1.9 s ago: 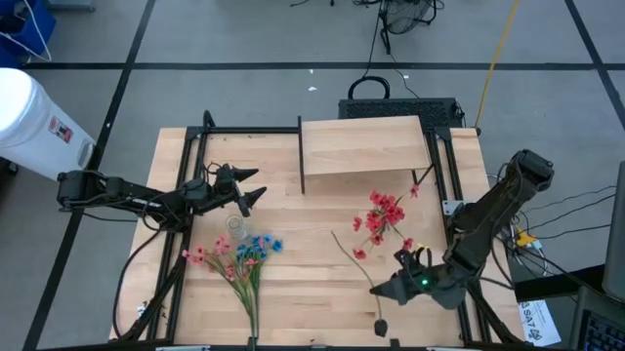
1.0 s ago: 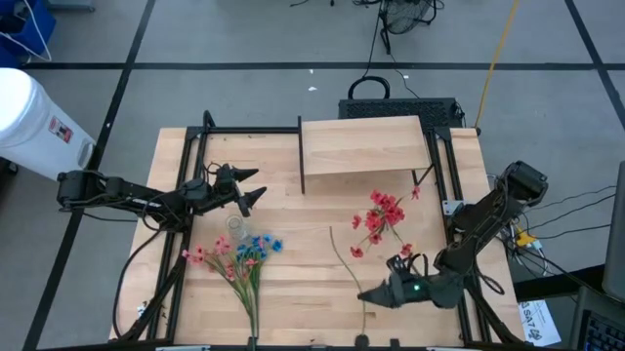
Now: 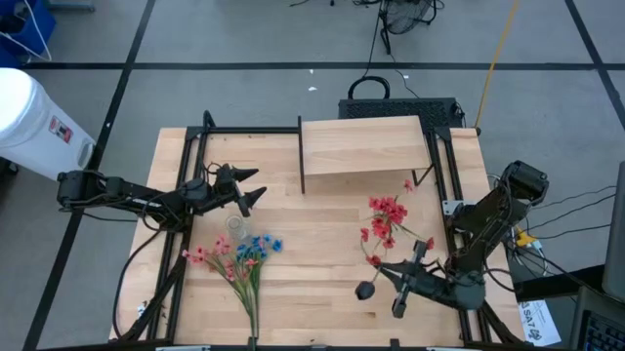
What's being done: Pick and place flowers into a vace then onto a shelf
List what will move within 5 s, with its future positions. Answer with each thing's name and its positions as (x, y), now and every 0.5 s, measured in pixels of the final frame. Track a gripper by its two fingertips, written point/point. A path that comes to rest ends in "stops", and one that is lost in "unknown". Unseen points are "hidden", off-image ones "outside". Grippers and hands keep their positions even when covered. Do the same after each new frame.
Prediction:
black flower with long stem: (370, 273) (393, 280) (407, 274) (409, 252) (408, 227) (406, 214) (406, 209) stops
robot's right gripper: (377, 265)/(377, 265) (401, 274)/(401, 274) (415, 277)/(415, 277) (418, 235)/(418, 235) (420, 211)/(420, 211) (413, 204)/(413, 204) stops

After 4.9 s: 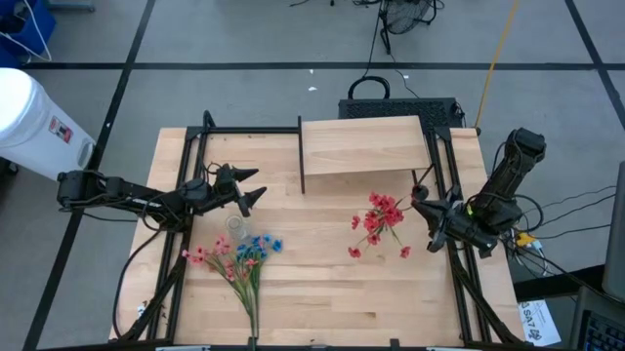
black flower with long stem: (408, 205) (410, 205) (407, 205) (409, 201) (415, 202) (416, 206) (415, 214) (414, 221) (405, 229) (399, 232) (399, 232)
robot's right gripper: (414, 201)/(414, 201) (416, 201)/(416, 201) (415, 202)/(415, 202) (413, 199)/(413, 199) (412, 198)/(411, 201) (414, 194)/(408, 206) (416, 190)/(404, 210) (415, 198)/(405, 219) (415, 216)/(408, 240) (392, 245)/(392, 260) (363, 266)/(372, 276)

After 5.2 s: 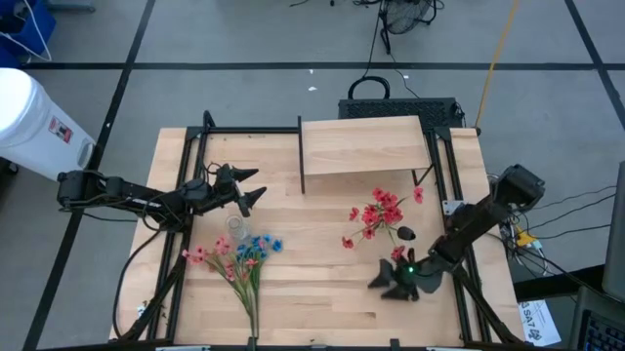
robot's right gripper: (368, 288)/(380, 299) (384, 300)/(395, 307) (386, 292)/(395, 297) (378, 256)/(382, 248) (378, 250)/(385, 235) (379, 249)/(391, 230) (378, 246)/(390, 228) (378, 236)/(388, 223) (379, 230)/(385, 223) (382, 226)/(382, 226) (386, 220)/(386, 220)

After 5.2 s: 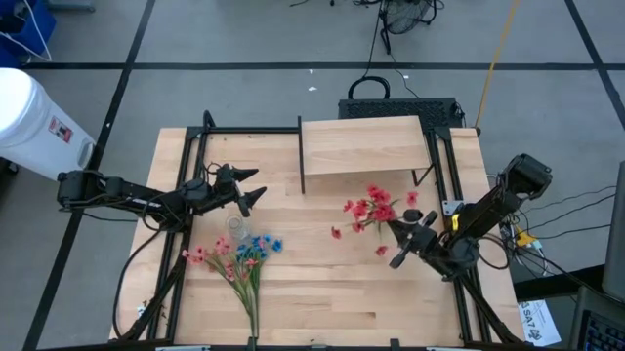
robot's right gripper: (388, 219)/(388, 218) (391, 216)/(391, 216) (389, 218)/(392, 214) (390, 229)/(398, 217) (394, 248)/(397, 234) (373, 297)/(367, 279) (321, 295)/(322, 285) (294, 281)/(295, 277) (293, 279)/(295, 276) (295, 292)/(297, 288) (271, 304)/(276, 301)

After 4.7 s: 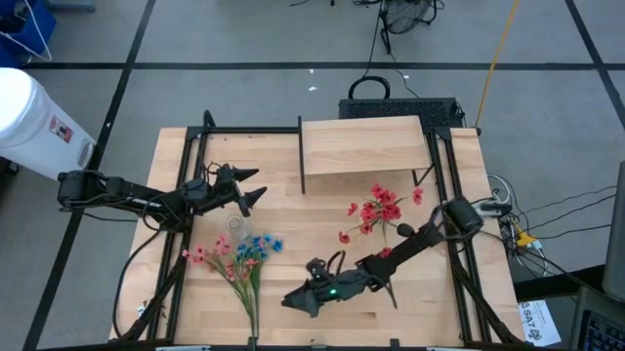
red flower bunch: (380, 215) (378, 214) (377, 212) (375, 210) (375, 210) (375, 210) (372, 205) (372, 205) (374, 209) (373, 204) (372, 201)
robot's right gripper: (283, 299)/(285, 295) (266, 298)/(272, 295) (252, 296)/(259, 293) (254, 301)/(263, 300) (243, 292)/(249, 290) (241, 288)/(247, 285) (240, 279)/(245, 276) (251, 281)/(256, 278) (252, 293)/(254, 290) (243, 293)/(244, 292) (246, 295)/(248, 294)

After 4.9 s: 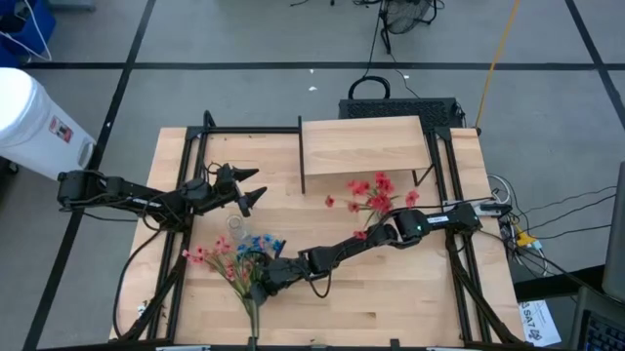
blue flower bunch: (257, 270) (257, 270) (257, 270) (257, 270) (257, 270) (257, 270) (257, 270) (259, 269) (276, 266) (294, 263) (305, 261)
pink flower bunch: (228, 275) (228, 275) (228, 275) (228, 275) (228, 275) (228, 275) (228, 275) (228, 275) (240, 274) (251, 273) (258, 272)
robot's right gripper: (245, 295)/(246, 294) (256, 293)/(256, 293) (254, 280)/(254, 280) (251, 284)/(251, 284) (254, 286)/(254, 286) (267, 279)/(267, 279) (243, 283)/(243, 283) (252, 284)/(252, 284) (281, 286)/(281, 286) (309, 274)/(309, 274) (301, 268)/(301, 268)

